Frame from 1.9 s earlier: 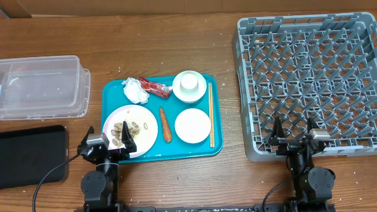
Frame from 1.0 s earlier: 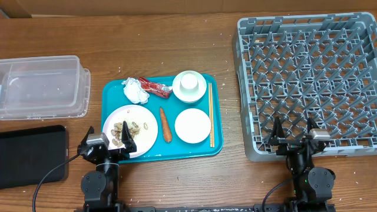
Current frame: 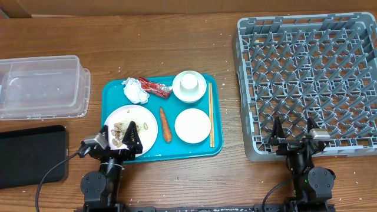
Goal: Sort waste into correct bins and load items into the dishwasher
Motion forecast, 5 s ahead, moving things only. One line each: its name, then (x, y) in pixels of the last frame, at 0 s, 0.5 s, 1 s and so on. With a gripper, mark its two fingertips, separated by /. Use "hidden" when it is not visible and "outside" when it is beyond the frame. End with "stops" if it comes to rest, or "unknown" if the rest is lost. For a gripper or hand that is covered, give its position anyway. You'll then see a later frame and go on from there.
robot's left gripper: (108, 126)/(133, 122) (128, 126)/(146, 127) (117, 128)/(142, 127) (128, 122)/(152, 115) (136, 140)/(165, 135) (130, 131)/(159, 128) (133, 125)/(162, 123) (135, 129)/(163, 129) (135, 128)/(163, 129) (131, 131)/(159, 131) (137, 130)/(164, 129)

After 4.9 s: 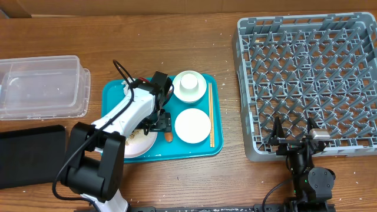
large white plate: (130, 131) (130, 131) (130, 131) (130, 131) (130, 131) (130, 131) (129, 128) (127, 122) (126, 119) (124, 119) (108, 115)
rice and peanut shell scraps: (127, 132) (127, 132) (130, 132) (131, 132) (131, 132) (132, 132) (132, 130) (131, 127) (130, 123) (128, 122) (107, 114)
red wrapper: (155, 88) (155, 88) hidden hidden hidden hidden (155, 87) (156, 85) (158, 81) hidden hidden
robot's left gripper: (134, 130)/(162, 130) (134, 130)/(162, 131) (136, 120)/(164, 122) (141, 116)/(168, 118) (144, 118)/(165, 120) (146, 118)/(164, 120) (148, 118)/(163, 119) (150, 120)/(154, 120) (152, 121)/(153, 121) (149, 122)/(150, 122) (139, 120)/(139, 120)

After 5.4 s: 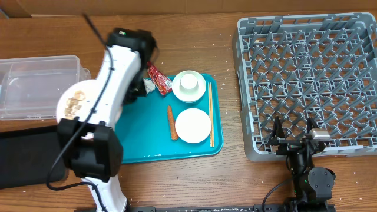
large white plate: (88, 108) (63, 115) (38, 122) (27, 127) (24, 131) (23, 136) (22, 137) (22, 136) (16, 136) (18, 137) (22, 136)
rice and peanut shell scraps: (81, 104) (54, 114) (28, 124) (18, 132) (20, 139) (22, 148) (24, 154) (28, 157) (30, 161) stops
robot's left gripper: (121, 106)/(121, 106) (82, 98)/(82, 98) (57, 103)/(57, 103) (35, 107)/(35, 107) (33, 108)/(33, 108) (23, 112)/(23, 111) (17, 112)/(17, 112) (15, 112)/(15, 112) outside outside (3, 116)/(3, 116)

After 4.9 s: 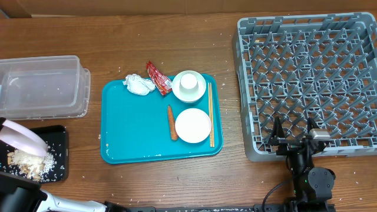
large white plate: (22, 138) (26, 135) (32, 129) (45, 117) (100, 115) (128, 121) stops
robot's left gripper: (4, 119)/(4, 119) (5, 117)/(5, 117) (11, 118)/(11, 118) (49, 88)/(49, 88) (131, 97)/(132, 97) (156, 114)/(156, 114) (154, 116)/(161, 115) (155, 112)/(160, 112) (164, 111)/(166, 111) (184, 113)/(184, 113) (185, 113)/(189, 113)

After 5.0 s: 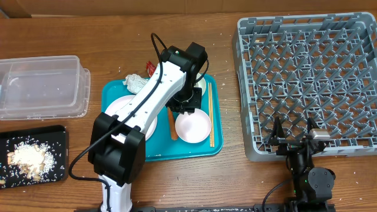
orange carrot: (172, 123) (172, 123) (172, 123) (172, 123) (172, 123) (168, 127) (131, 94) (55, 100) (22, 132) (27, 151) (36, 163)
robot's left gripper: (184, 113)/(189, 113) (172, 110)/(180, 110) (162, 111)/(173, 109) (167, 121)/(178, 118) (166, 125)/(176, 122) (167, 127)/(170, 126) (134, 94)/(138, 93) (52, 103)/(55, 100) (2, 145)/(4, 140) (24, 159)/(25, 155) (35, 166)/(37, 161)

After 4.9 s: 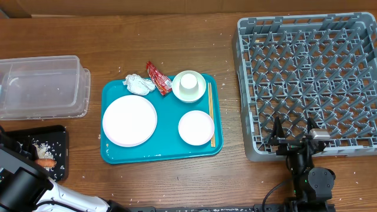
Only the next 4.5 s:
robot's left gripper: (36, 165)/(37, 162) (27, 162)/(30, 153) (40, 122)/(41, 115) (73, 93)/(80, 84) (141, 92)/(169, 87) (134, 93)/(162, 88) (120, 86)/(146, 77) (124, 86)/(142, 79) (132, 84)/(134, 84) (125, 87)/(135, 84)

